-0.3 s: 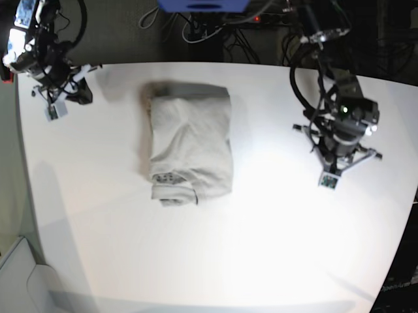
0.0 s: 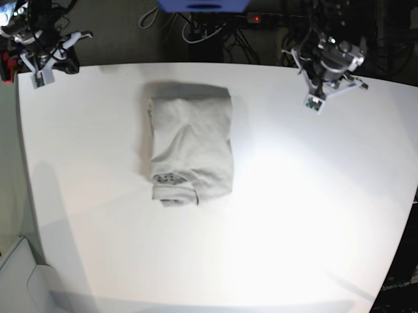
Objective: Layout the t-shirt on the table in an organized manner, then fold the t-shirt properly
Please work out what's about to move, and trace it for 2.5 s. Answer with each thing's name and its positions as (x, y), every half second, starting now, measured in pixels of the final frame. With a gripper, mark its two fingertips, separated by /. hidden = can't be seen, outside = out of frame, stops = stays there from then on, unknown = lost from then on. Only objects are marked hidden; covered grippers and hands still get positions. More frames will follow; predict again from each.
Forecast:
robot's left gripper: (314, 80)/(314, 80) (303, 39)/(303, 39) (271, 0)/(271, 0) (253, 5)/(253, 5) (260, 19)/(260, 19) (263, 18)/(263, 18)
robot's right gripper: (77, 69)/(76, 69) (77, 41)/(76, 41) (117, 4)/(116, 4) outside (122, 5)/(121, 5) (125, 7)/(125, 7)

